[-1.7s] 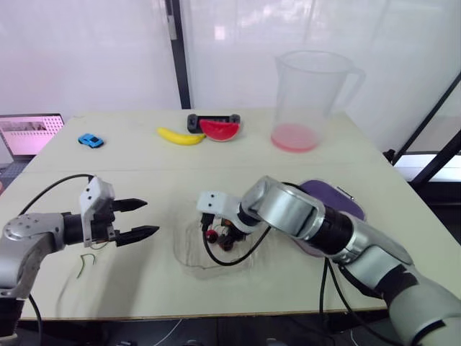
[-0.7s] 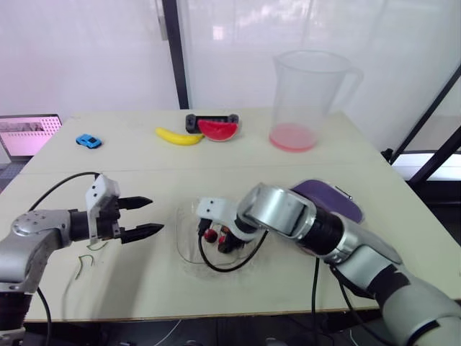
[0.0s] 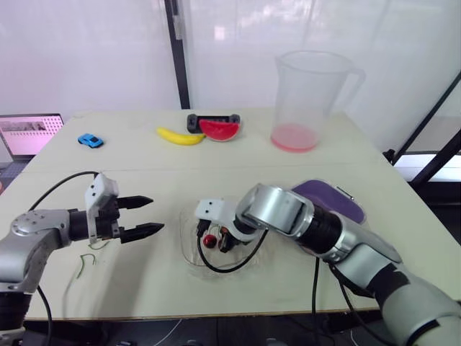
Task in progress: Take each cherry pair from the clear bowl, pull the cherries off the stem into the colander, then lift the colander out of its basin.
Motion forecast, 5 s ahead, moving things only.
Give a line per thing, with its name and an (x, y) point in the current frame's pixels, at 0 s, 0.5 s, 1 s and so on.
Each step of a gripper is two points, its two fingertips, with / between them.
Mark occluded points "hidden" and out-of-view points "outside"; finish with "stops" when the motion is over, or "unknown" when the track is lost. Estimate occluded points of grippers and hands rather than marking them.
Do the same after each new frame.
red cherry: (223, 243) (239, 196) (255, 159) (258, 164) (250, 173) (248, 175) (247, 180) (245, 194) (247, 202) stops
red cherry: (210, 241) (224, 194) (239, 157) (243, 170) (235, 181) (233, 182) (232, 185) (227, 198) (226, 205) stops
green cherry stem: (215, 231) (230, 181) (243, 142) (244, 153) (236, 167) (236, 169) (236, 173) (232, 185) (233, 193) stops
left gripper: (153, 200)/(165, 225) (158, 175)/(171, 196) (169, 155)/(183, 172) (205, 152)/(219, 165) (230, 150)/(243, 159) (238, 157)/(246, 163) (241, 164)/(243, 167) (237, 178)/(239, 180) (238, 186)/(240, 188) stops
right gripper: (223, 237)/(222, 251) (236, 190)/(233, 204) (248, 152)/(246, 166) (251, 157)/(252, 169) (245, 165)/(245, 177) (243, 168)/(243, 180) (243, 169)/(243, 185) (253, 171)/(250, 195) (247, 182)/(242, 209) (238, 193)/(236, 208) (241, 193)/(238, 208)

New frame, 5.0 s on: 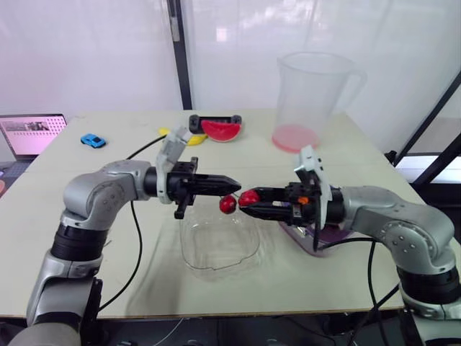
red cherry: (249, 200) (253, 205) (257, 210) (290, 210) (321, 210) stops
red cherry: (228, 205) (228, 203) (228, 202) (228, 200) (228, 198) (229, 198) (232, 195) (233, 192) (236, 203) (279, 194) (306, 208)
green cherry stem: (234, 192) (235, 192) (235, 192) (235, 190) (235, 188) (237, 188) (239, 185) (239, 183) (238, 184) (228, 186) (218, 188)
left gripper: (240, 185)/(241, 187) (240, 184)/(241, 186) (240, 183)/(241, 185) (240, 181)/(241, 183) (239, 180)/(241, 182) (241, 180)/(242, 182) (243, 176)/(245, 178) (244, 174)/(246, 176) (244, 174)/(245, 176) (233, 174)/(234, 176) (222, 177)/(223, 180)
right gripper: (241, 193)/(238, 208) (245, 199)/(242, 211) (248, 205)/(246, 214) (282, 205)/(279, 213) (313, 206)/(309, 214) (313, 178)/(304, 202) (247, 178)/(240, 207) (222, 183)/(216, 202) (225, 198)/(221, 209) (268, 190)/(264, 199) (298, 204)/(294, 213)

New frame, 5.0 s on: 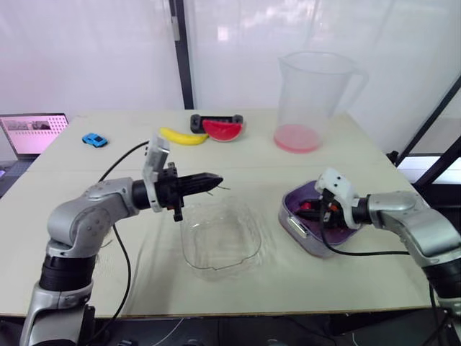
red cherry: (306, 208) (312, 205) (317, 203) stops
green cherry stem: (218, 188) (197, 194) (166, 209) (108, 254) stops
left gripper: (222, 177)/(223, 180) (201, 183)/(203, 185) (171, 199)/(172, 201) (113, 238)/(117, 241) (118, 211)/(129, 216) (152, 185)/(162, 201) (203, 171)/(204, 201) (205, 173)/(208, 202) (195, 178)/(204, 205) stops
right gripper: (298, 204)/(294, 213) (296, 174)/(296, 193) (291, 151)/(294, 179) (279, 160)/(281, 187) (282, 164)/(283, 190) (307, 177)/(301, 203) (370, 208)/(350, 233) (384, 220)/(359, 241) (318, 203)/(301, 224) (305, 215)/(297, 231) (304, 221)/(299, 230)

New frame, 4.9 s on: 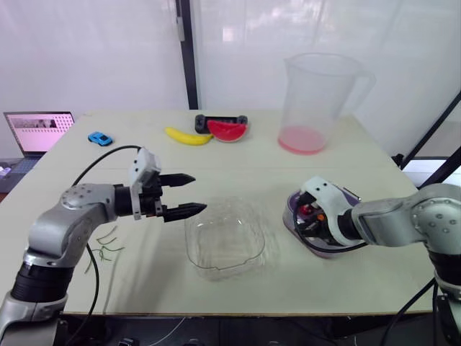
red cherry: (331, 211) (334, 209) (336, 206) (339, 204) (346, 192) (347, 189) (344, 193) (326, 189) (285, 175) (263, 174) (265, 178)
red cherry: (317, 205) (319, 201) (320, 198) (322, 195) (329, 183) (331, 181) (329, 185) (311, 182) (269, 168) (251, 169) (257, 173)
purple colander: (329, 216) (334, 213) (339, 211) (344, 208) (349, 199) (349, 198) (347, 202) (328, 196) (286, 175) (262, 173) (261, 178)
left gripper: (196, 180)/(207, 205) (198, 178)/(209, 204) (200, 176)/(211, 203) (202, 174)/(213, 201) (203, 174)/(214, 201) (203, 174)/(213, 200) (201, 173)/(211, 199) (193, 175)/(206, 199) (178, 179)/(194, 202) (169, 181)/(187, 203) (159, 177)/(178, 199)
right gripper: (303, 221)/(297, 231) (309, 220)/(304, 229) (315, 220)/(310, 228) (321, 220)/(317, 227) (329, 212)/(325, 219) (331, 210)/(327, 217) (330, 213)/(326, 220) (316, 208)/(311, 214) (281, 191)/(278, 197) (261, 189)/(259, 195) (288, 176)/(282, 189)

